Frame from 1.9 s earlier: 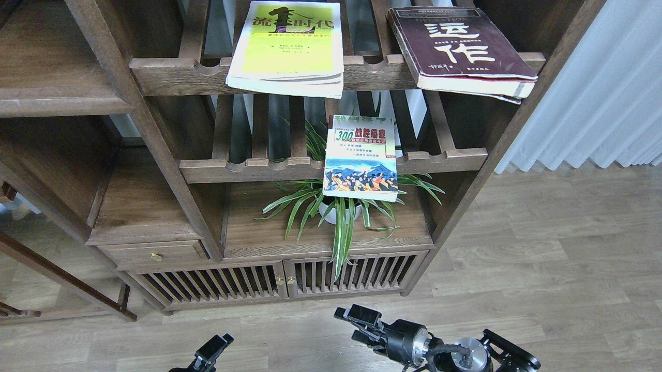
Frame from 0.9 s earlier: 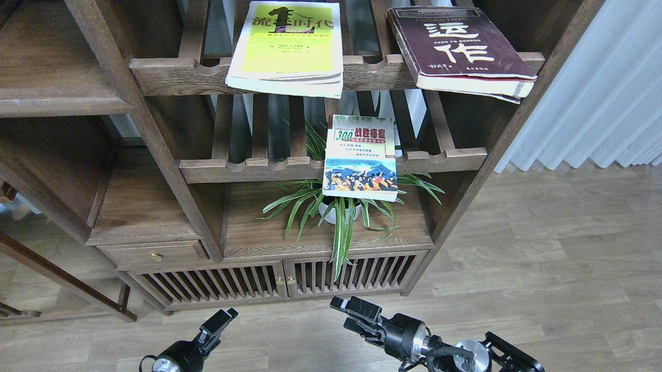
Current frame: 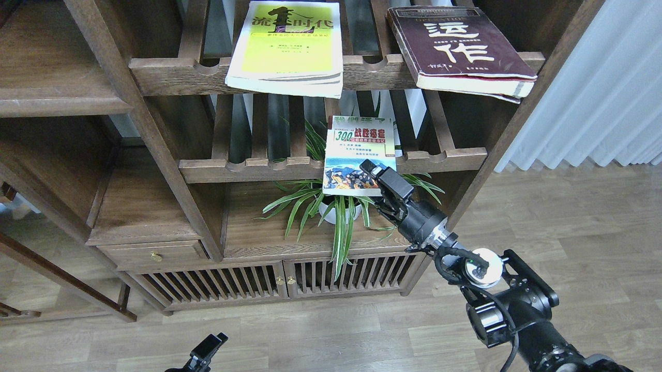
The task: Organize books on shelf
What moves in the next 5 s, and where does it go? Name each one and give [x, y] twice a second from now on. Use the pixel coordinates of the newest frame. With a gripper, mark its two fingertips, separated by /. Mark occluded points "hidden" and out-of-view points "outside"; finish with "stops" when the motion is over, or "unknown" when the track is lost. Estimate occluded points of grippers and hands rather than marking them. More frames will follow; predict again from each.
colorful book with mountain and crowd cover: [360, 156] [362, 154] [360, 151] [358, 146] [347, 201] [326, 242] [317, 262] [315, 271] [307, 278] [307, 272] [308, 267]
robot's left gripper: [208, 341]/[238, 366] [208, 341]/[237, 367] [207, 342]/[236, 368] [202, 343]/[232, 368] [207, 337]/[236, 362] [246, 311]/[277, 337] [256, 296]/[289, 322] [251, 296]/[285, 324] [272, 264]/[308, 288] [277, 263]/[312, 287] [275, 242]/[312, 264]
robot's right gripper: [378, 163]/[347, 191] [375, 164]/[348, 188] [371, 155]/[355, 169] [362, 156]/[361, 157] [352, 215]/[351, 216] [325, 268]/[324, 270] [322, 276]/[321, 278] [323, 282]/[322, 284] [310, 291]/[310, 292] [306, 282]/[305, 283] [308, 281]/[307, 282]

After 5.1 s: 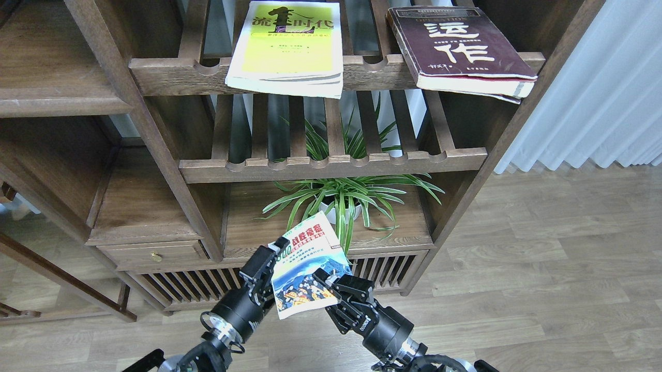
colorful book with mountain and crowd cover: [308, 266] [307, 258] [303, 259] [301, 261] [305, 269] [310, 265] [308, 262] [309, 261] [309, 260] [232, 279] [125, 267]
robot's left gripper: [279, 243]/[315, 265] [281, 255]/[318, 278] [281, 239]/[317, 260] [286, 226]/[323, 249] [279, 246]/[317, 267] [282, 250]/[318, 272] [289, 239]/[316, 255] [307, 254]/[307, 254] [305, 253]/[305, 253] [234, 276]/[234, 276] [110, 257]/[110, 257]
robot's right gripper: [309, 279]/[308, 280] [310, 267]/[309, 267] [303, 280]/[302, 281] [302, 287]/[301, 287] [313, 287]/[312, 288] [314, 277]/[314, 278] [311, 277]/[310, 278] [310, 278]/[309, 279] [322, 275]/[295, 307] [335, 281]/[308, 310] [334, 273]/[308, 302]

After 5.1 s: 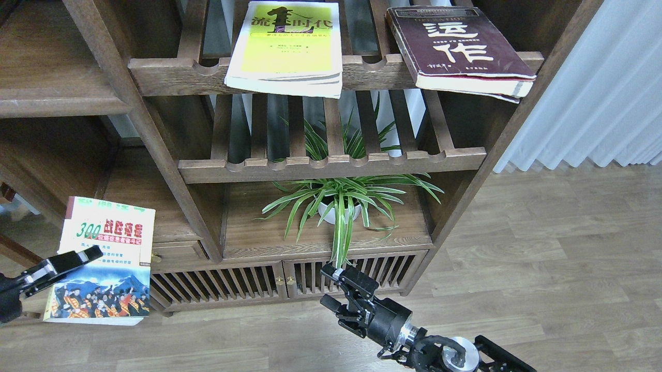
colorful book with mountain and crowd cover: [101, 261] [45, 171] [36, 106] [27, 42] [10, 10] [27, 8] [27, 27] [28, 43] stops
robot's left gripper: [85, 241]/[85, 241] outside outside outside/[0, 1] outside outside outside outside outside/[3, 47] outside/[1, 92] [4, 161]/[26, 213]

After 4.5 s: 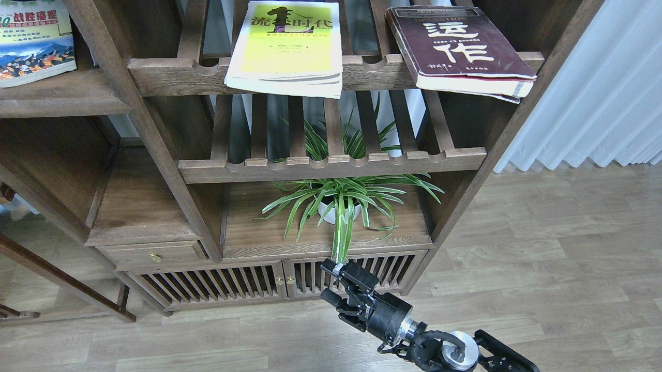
thick maroon book with white characters: [462, 51] [462, 51] [462, 51] [462, 51] [462, 51] [462, 51] [463, 47] [466, 33] [478, 20] [508, 37] [490, 136]
robot's left gripper: outside [13, 170]/[35, 221] [176, 279]/[197, 317] [184, 298]/[206, 335] [172, 307]/[194, 344] [169, 314]/[192, 350] [168, 318]/[191, 355] [168, 320]/[191, 356] [168, 319]/[191, 356] [169, 313]/[194, 347] [195, 302]/[222, 334]
robot's right gripper: [335, 267]/[308, 296] [335, 264]/[308, 293] [345, 188]/[315, 216] [381, 122]/[344, 152] [416, 100]/[375, 129] [440, 68]/[398, 93] [473, 49]/[430, 75] [464, 48]/[447, 58] [480, 37]/[478, 38] [540, 87]/[538, 87] [505, 190]/[505, 190]

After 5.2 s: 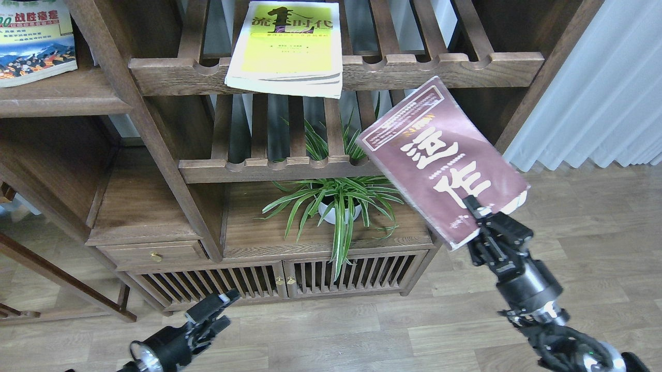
thick maroon book with white characters: [443, 162] [393, 187] [338, 226] [330, 235] [318, 245] [320, 233] [319, 227] [239, 241] [140, 239] [53, 183] [9, 68]
robot's left gripper: [221, 294]/[248, 326] [274, 262]/[305, 295] [300, 254]/[331, 290] [300, 245]/[333, 280] [315, 235]/[342, 260] [328, 227]/[328, 228] [330, 223]/[330, 223] [235, 241]/[235, 241] [131, 246]/[131, 246] [42, 173]/[43, 174] outside
robot's right gripper: [466, 200]/[466, 200] [395, 220]/[395, 220] [360, 246]/[360, 246] [349, 257]/[349, 257] [340, 265]/[340, 265] [339, 267]/[338, 267] [360, 252]/[328, 285] [364, 252]/[333, 283] [363, 249]/[333, 279] stops

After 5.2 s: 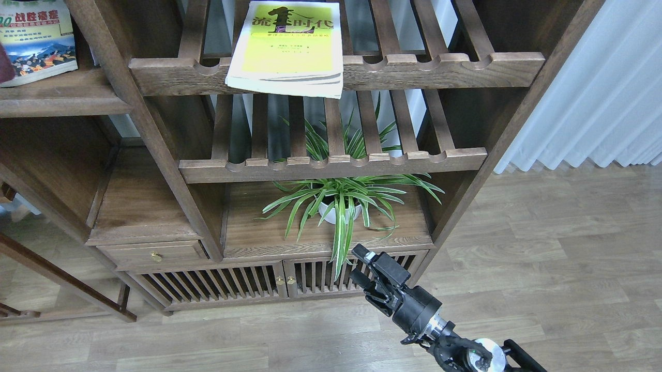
thick maroon book with white characters: [0, 31] [3, 18] [15, 6] [17, 3] [42, 31] [52, 32] stops
robot's left gripper: outside outside outside outside outside outside outside outside outside/[10, 215] [181, 251]/[201, 292] [240, 298]/[265, 336]
robot's right gripper: [366, 248]/[336, 277] [366, 250]/[336, 279] [366, 249]/[337, 278] [368, 256]/[338, 284] [367, 258]/[337, 286] [367, 258]/[337, 287] [366, 258]/[337, 287] [368, 256]/[338, 285] [367, 252]/[337, 281] [358, 225]/[327, 257] [335, 166]/[302, 206]

